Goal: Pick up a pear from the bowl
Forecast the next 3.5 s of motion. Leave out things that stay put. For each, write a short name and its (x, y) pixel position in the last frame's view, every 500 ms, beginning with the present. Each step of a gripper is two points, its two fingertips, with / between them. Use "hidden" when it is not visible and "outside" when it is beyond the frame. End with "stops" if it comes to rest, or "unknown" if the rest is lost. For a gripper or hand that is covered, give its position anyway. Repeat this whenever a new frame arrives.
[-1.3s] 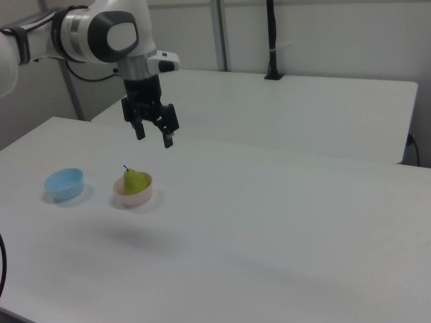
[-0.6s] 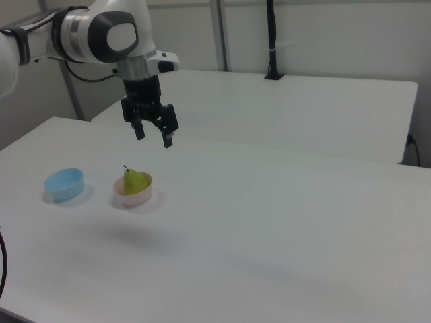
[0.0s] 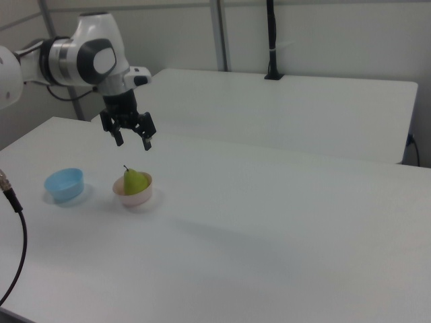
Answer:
green pear: (135, 182) (134, 182) (134, 182) (137, 181) (153, 172) (169, 163) (182, 161) (183, 185)
gripper: (148, 149)/(123, 145) (145, 169)/(121, 166) (149, 179)/(125, 179) (146, 187)/(126, 188) (146, 174)/(128, 175) (160, 147)/(141, 146) (198, 167)/(179, 165) (196, 195)/(176, 194)

